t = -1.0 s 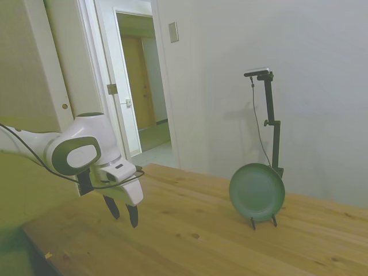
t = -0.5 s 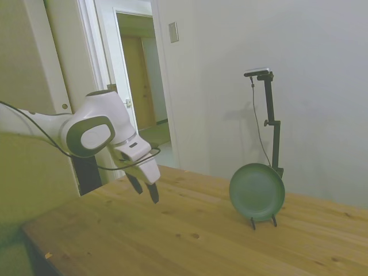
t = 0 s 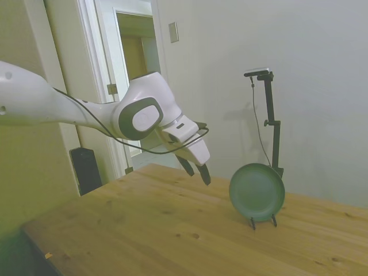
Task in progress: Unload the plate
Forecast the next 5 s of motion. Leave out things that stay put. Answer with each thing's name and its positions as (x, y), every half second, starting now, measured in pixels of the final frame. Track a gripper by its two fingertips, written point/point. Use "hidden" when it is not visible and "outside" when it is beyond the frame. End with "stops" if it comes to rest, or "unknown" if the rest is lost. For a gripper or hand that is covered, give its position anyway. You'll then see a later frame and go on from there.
green plate: (257, 192) (257, 192) (257, 192) (257, 192) (257, 192) (257, 192) (257, 192) (257, 188) (257, 177) (244, 165) (217, 162)
gripper: (208, 182)/(193, 174) (220, 176)/(205, 168) (239, 172)/(226, 162) (245, 172)/(231, 161) (251, 173)/(237, 162) (250, 174)/(237, 164) (247, 172)/(240, 167) (243, 170)/(243, 170) (243, 165)/(243, 165) (228, 132)/(228, 132) (195, 150)/(195, 150)

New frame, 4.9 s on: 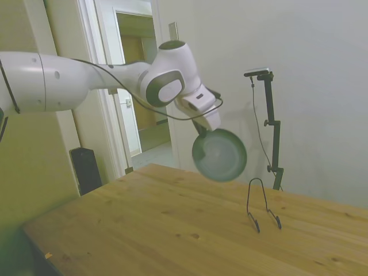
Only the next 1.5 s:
green plate: (220, 155) (206, 188) (198, 210) (200, 213)
gripper: (202, 140)/(202, 140) (185, 179)/(185, 179) (185, 196)/(185, 196) (189, 198)/(188, 197)

